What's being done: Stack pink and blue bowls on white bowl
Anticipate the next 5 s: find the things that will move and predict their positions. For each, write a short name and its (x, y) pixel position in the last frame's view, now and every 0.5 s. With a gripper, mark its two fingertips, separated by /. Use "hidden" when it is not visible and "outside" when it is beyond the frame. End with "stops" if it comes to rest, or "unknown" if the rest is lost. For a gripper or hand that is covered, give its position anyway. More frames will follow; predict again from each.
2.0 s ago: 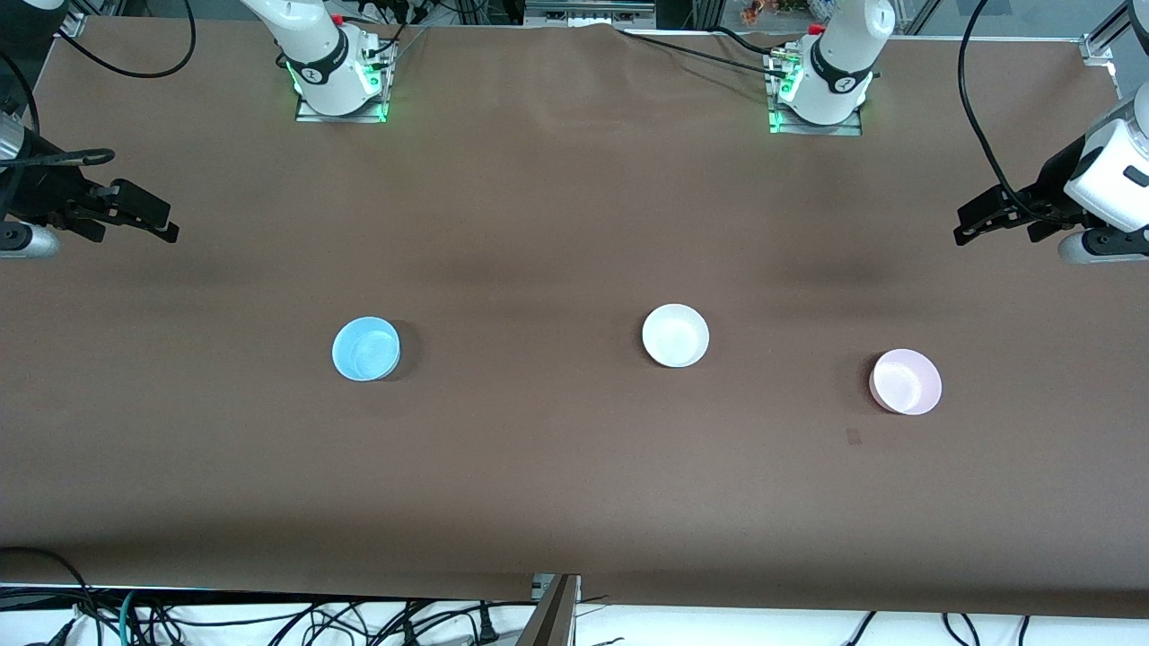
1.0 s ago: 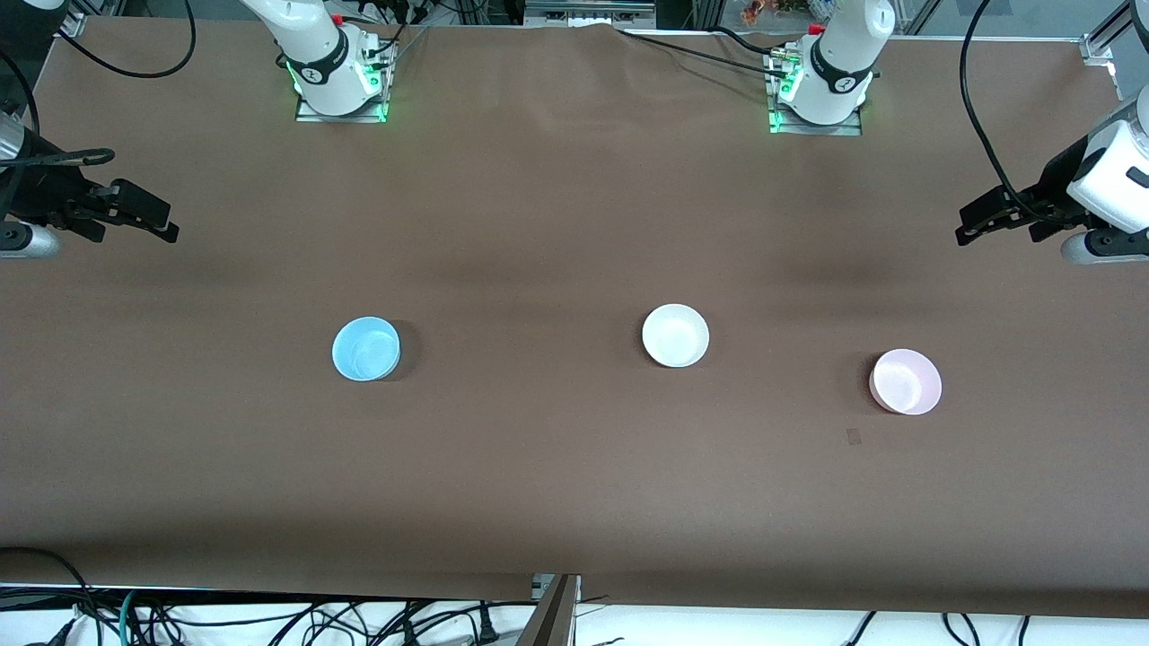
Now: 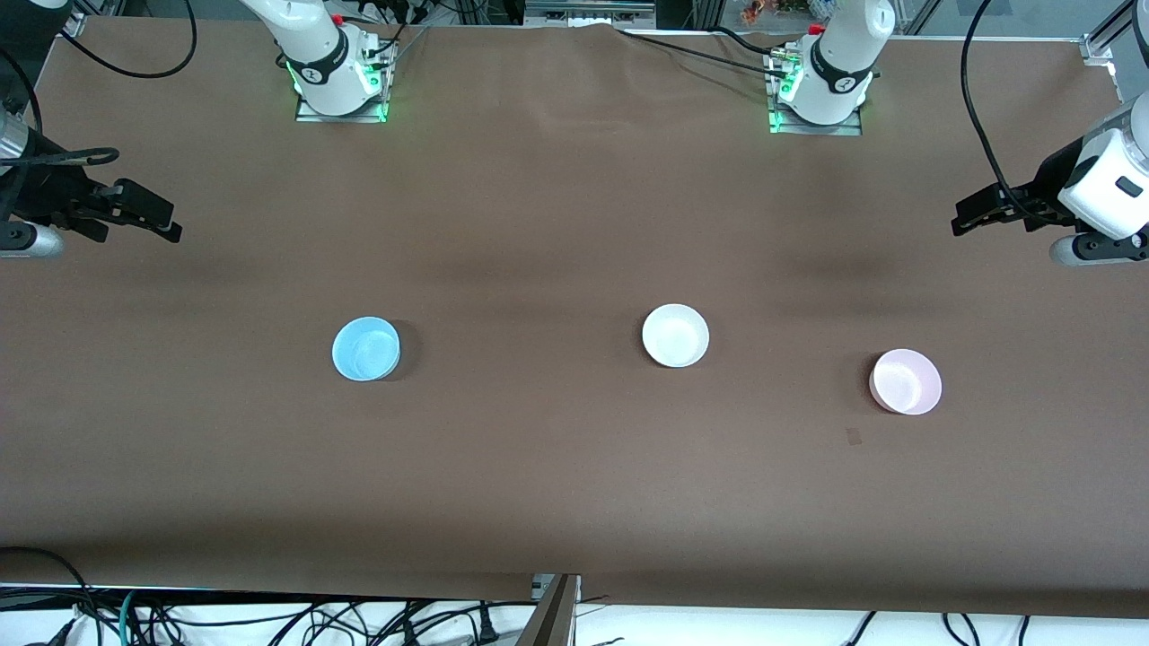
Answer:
pink bowl: (905, 382) (905, 382) (905, 382) (905, 382) (905, 382) (905, 382) (905, 382) (905, 382) (901, 384) (897, 385) (853, 375)
robot's left gripper: (957, 228)/(1023, 224) (959, 228)/(1025, 224) (959, 229)/(1025, 224) (958, 229)/(1025, 225) (1006, 285)/(1070, 285) (973, 365)/(1029, 365) (934, 387)/(986, 392) (920, 379)/(966, 388) (926, 383)/(937, 386) (931, 391)/(932, 392) (906, 393)/(908, 394)
robot's right gripper: (108, 236)/(176, 237) (109, 236)/(176, 237) (110, 237)/(177, 238) (111, 237)/(178, 238) (112, 238)/(179, 238) (113, 238)/(180, 238) (114, 238)/(181, 238) (104, 238)/(173, 238) (134, 234)/(200, 232) (200, 271)/(260, 268) (254, 341)/(306, 336)

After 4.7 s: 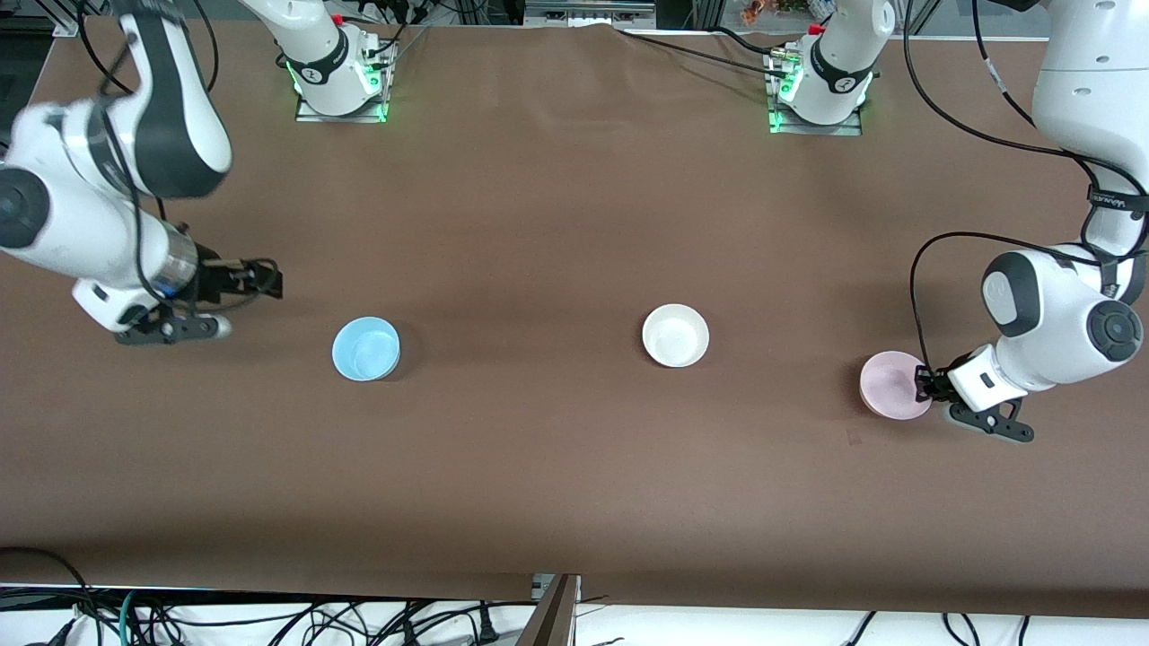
pink bowl: (896, 386) (818, 366) (731, 338) (687, 328) (679, 328) stops
blue bowl: (366, 348) (366, 348) (366, 348) (366, 348) (366, 348) (366, 348) (366, 348) (367, 348) (371, 345) (456, 329) (543, 313)
robot's left gripper: (919, 397)/(921, 398) (861, 382)/(863, 382) (744, 341)/(746, 342) (706, 333)/(707, 333) (697, 338)/(699, 338) (699, 339)/(700, 340) (699, 343)/(701, 343) (685, 339)/(717, 349) (748, 330)/(802, 343) (866, 320)/(934, 327) (934, 251)/(1010, 253)
robot's right gripper: (220, 299)/(277, 294) (289, 365)/(338, 359) (307, 372)/(353, 366) (320, 357)/(346, 353) (330, 351)/(330, 351) (321, 352)/(343, 349) (323, 351)/(346, 348) (327, 349)/(346, 347) (341, 348)/(342, 348) (381, 341)/(382, 341) (497, 307)/(498, 307)

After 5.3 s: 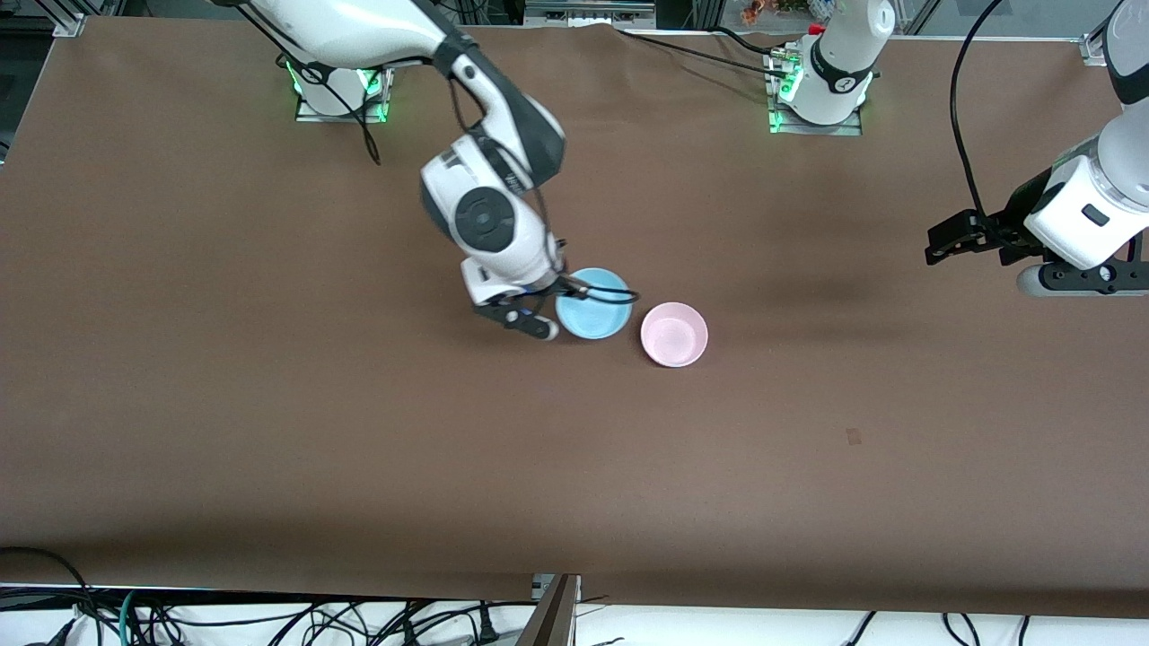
blue bowl: (594, 303) (635, 321) (671, 336) stops
robot's left gripper: (930, 257)/(998, 257) (918, 225)/(986, 225) (936, 229)/(1004, 226) (949, 244)/(1017, 241) stops
robot's right gripper: (560, 291)/(561, 292) (629, 300)/(630, 300) (645, 323)/(645, 323) (652, 323)/(653, 323) (650, 318)/(651, 318) (649, 317)/(650, 317) (648, 314)/(653, 316) (637, 310)/(670, 326) (548, 288)/(600, 310) (390, 240)/(451, 253) (305, 231)/(364, 243)

